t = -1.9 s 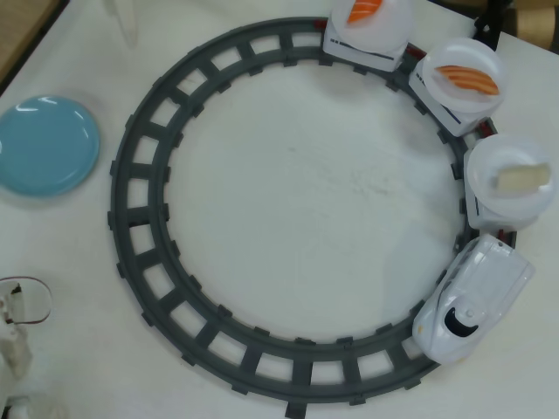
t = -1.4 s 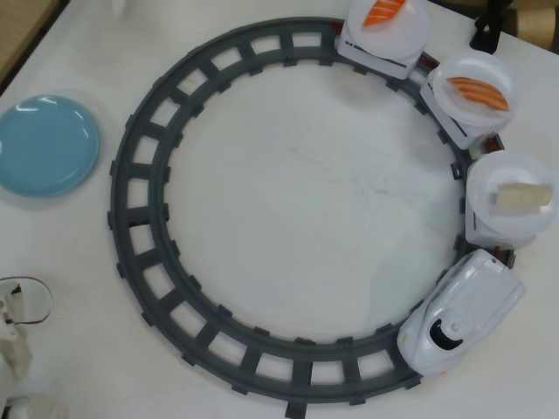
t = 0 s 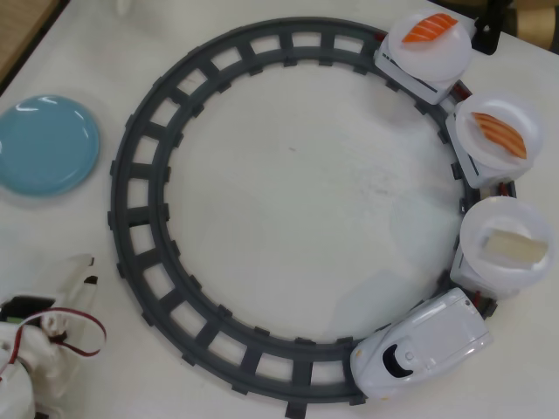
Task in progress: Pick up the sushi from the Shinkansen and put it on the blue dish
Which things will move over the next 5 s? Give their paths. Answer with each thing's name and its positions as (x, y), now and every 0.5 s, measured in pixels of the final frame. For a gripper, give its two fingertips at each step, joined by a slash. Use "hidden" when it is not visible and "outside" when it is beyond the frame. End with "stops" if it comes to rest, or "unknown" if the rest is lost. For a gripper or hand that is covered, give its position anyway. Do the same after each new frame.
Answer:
white sushi: (516, 247) (510, 265) (501, 282) (491, 299) (479, 314) (465, 328) (449, 341) (432, 351) (413, 360) (393, 366) (372, 371)
pale orange striped sushi: (500, 134) (505, 150) (508, 167) (511, 184) (511, 201) (509, 219) (505, 236) (499, 252) (491, 269) (481, 284) (470, 298)
bright orange salmon sushi: (430, 28) (444, 38) (458, 49) (471, 61) (483, 76) (494, 91) (504, 106) (512, 123) (518, 141) (523, 160) (526, 178)
white Shinkansen toy engine: (420, 345) (403, 353) (385, 360) (366, 366) (346, 369) (325, 370) (303, 369) (283, 366) (264, 361) (245, 354) (226, 345)
train car with white plate: (505, 246) (499, 262) (491, 278) (481, 294) (470, 308) (457, 321) (443, 334) (426, 344) (409, 352) (391, 359) (371, 365)
train car with white plate: (495, 137) (502, 152) (507, 168) (510, 184) (512, 202) (510, 220) (507, 237) (502, 254) (495, 270) (486, 286) (475, 301)
train car with white plate: (426, 54) (439, 64) (452, 75) (464, 87) (475, 101) (484, 115) (492, 130) (499, 145) (505, 161) (509, 178) (511, 194)
white robot gripper: (93, 259)/(95, 279) (87, 238)/(88, 262) (122, 248)/(113, 280) (193, 292)/(167, 330) (234, 342)/(202, 378) (270, 350)/(236, 391) (292, 327)/(256, 378) (301, 289)/(259, 352) (343, 303)/(289, 362) (390, 334)/(325, 382) (398, 330)/(328, 378)

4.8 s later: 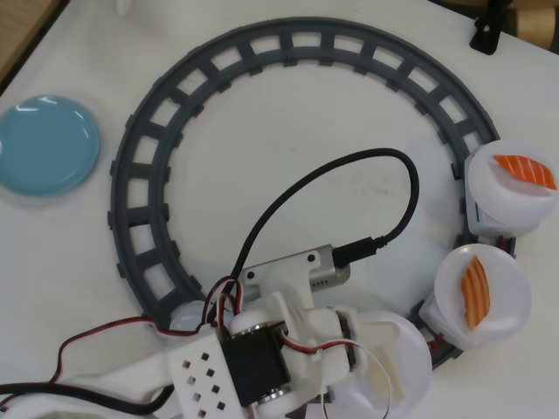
white sushi: (381, 369) (360, 373) (338, 374) (320, 375) (310, 359) (298, 321) (279, 330) (262, 327) (240, 324) hidden hidden
pale orange striped sushi: (475, 292) (463, 306) (449, 319) (433, 330) (419, 338) (404, 346) (384, 352) (365, 356) (345, 358) (325, 359) (304, 357)
bright orange salmon sushi: (526, 171) (528, 189) (527, 209) (524, 228) (521, 243) (516, 260) (509, 278) (499, 295) (488, 311) (474, 325) (458, 338)
white Shinkansen toy engine: (233, 349) (216, 340) (199, 327) (183, 313) (172, 301) (162, 288) (152, 273) (144, 257) (139, 239) (135, 222) (134, 205)
train car with white plate: (379, 363) (359, 367) (337, 369) (317, 369) (300, 368) (280, 366) (259, 360) (241, 353) (224, 345) (208, 333) (194, 319)
train car with white plate: (480, 296) (468, 309) (454, 322) (440, 334) (427, 342) (411, 351) (392, 359) (374, 364) (354, 368) (334, 369) (313, 368)
train car with white plate: (511, 188) (512, 203) (511, 222) (507, 240) (503, 253) (497, 269) (488, 285) (478, 299) (465, 313) (452, 326) (437, 336)
white robot gripper: (398, 330)/(328, 378) (398, 330)/(328, 378) (378, 338)/(310, 377) (335, 347)/(305, 370) (312, 334)/(296, 347) (293, 291)/(281, 301) (253, 246)/(239, 258) (305, 229)/(242, 280) (303, 272)/(237, 314) (290, 278)/(218, 320) (233, 257)/(195, 314)

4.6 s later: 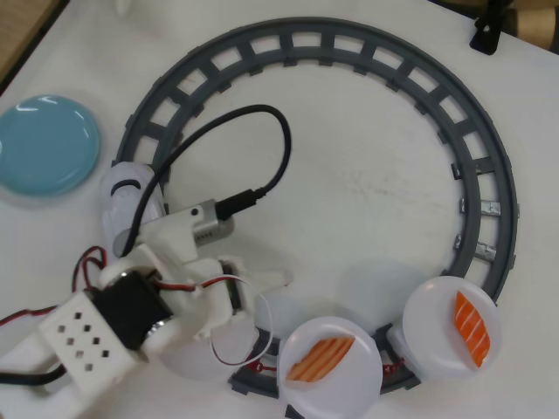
white sushi: hidden hidden (179, 296) (172, 284) (162, 268) (153, 249) (145, 233) (141, 219) (139, 204) (127, 193) (72, 157)
pale orange striped sushi: (321, 360) (300, 356) (280, 353) (262, 347) (244, 340) (226, 330) (209, 319) (194, 306) (181, 293) (169, 279) (159, 263)
bright orange salmon sushi: (472, 328) (454, 341) (437, 354) (418, 363) (398, 371) (376, 377) (354, 381) (331, 381) (309, 381) (287, 378) (266, 373)
white Shinkansen toy engine: (134, 218) (134, 201) (133, 184) (133, 168) (135, 152) (139, 137) (145, 124) (152, 111) (160, 99) (169, 88) (181, 77)
train car with white plate: (205, 331) (191, 316) (176, 301) (164, 287) (153, 271) (144, 254) (138, 238) (133, 221) (130, 203) (129, 186) (130, 169)
train car with white plate: (330, 369) (309, 368) (287, 366) (268, 361) (249, 354) (230, 346) (213, 336) (197, 324) (183, 311) (170, 297) (159, 282)
train car with white plate: (450, 328) (434, 338) (417, 348) (399, 356) (380, 362) (361, 367) (341, 369) (319, 370) (299, 369) (280, 365) (260, 359)
white robot gripper: (287, 278)/(213, 320) (219, 252)/(191, 312) (152, 227)/(169, 304) (122, 211)/(150, 286) (127, 201)/(153, 276) (141, 187)/(156, 265) (122, 184)/(136, 255) (120, 181)/(132, 235) (136, 188)/(142, 216) (123, 180)/(129, 207) (64, 144)/(70, 171)

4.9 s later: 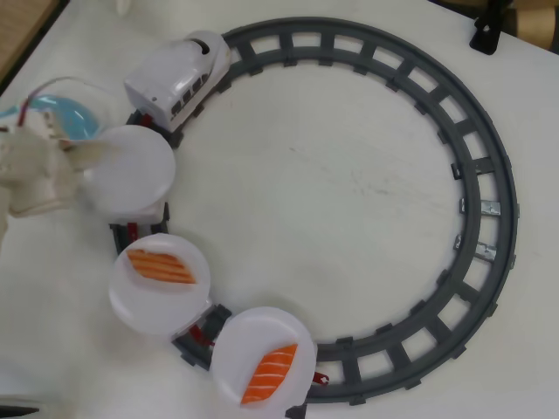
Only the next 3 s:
white sushi: (78, 157) (51, 156) (24, 154) stops
pale orange striped sushi: (161, 266) (153, 250) (145, 233) (140, 216) (135, 198) (134, 181) (134, 168)
bright orange salmon sushi: (270, 375) (249, 366) (228, 357) (209, 346) (190, 333) (175, 318) (162, 306)
white Shinkansen toy engine: (178, 79) (191, 69) (204, 60) (219, 51) (233, 44) (249, 37) (263, 32)
train car with white plate: (129, 173) (132, 156) (134, 139) (140, 124) (147, 111) (157, 97) (166, 87)
train car with white plate: (161, 285) (151, 269) (142, 252) (135, 235) (130, 217) (128, 200) (128, 185)
train car with white plate: (264, 361) (245, 353) (226, 345) (210, 333) (193, 321) (179, 308) (167, 296)
white robot gripper: (68, 145)/(74, 172) (45, 143)/(52, 170) (22, 141)/(31, 167) (16, 135)/(25, 171) (13, 127)/(24, 175) outside outside

